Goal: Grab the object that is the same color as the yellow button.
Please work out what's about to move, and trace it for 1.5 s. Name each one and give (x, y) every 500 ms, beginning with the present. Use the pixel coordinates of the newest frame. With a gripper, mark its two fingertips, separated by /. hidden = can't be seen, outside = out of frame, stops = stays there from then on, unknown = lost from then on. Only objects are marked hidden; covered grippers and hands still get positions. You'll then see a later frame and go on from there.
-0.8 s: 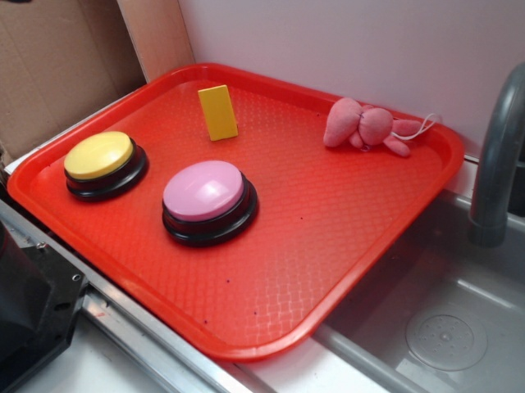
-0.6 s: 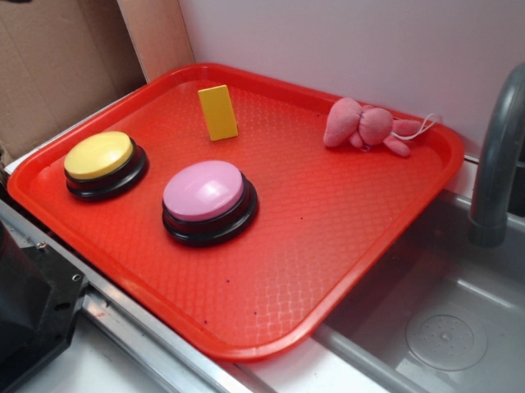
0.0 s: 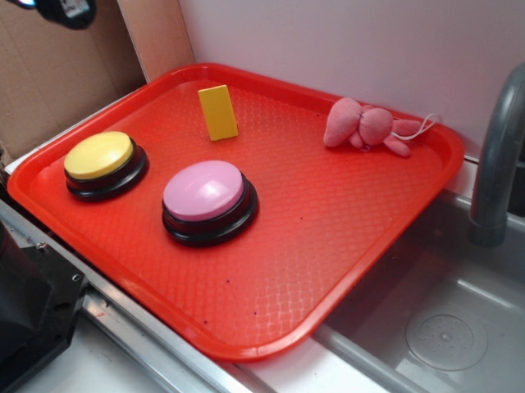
robot's right gripper: (29, 6)/(69, 21) (125, 35)/(156, 58) (179, 73)/(204, 100) (196, 100)/(218, 128)

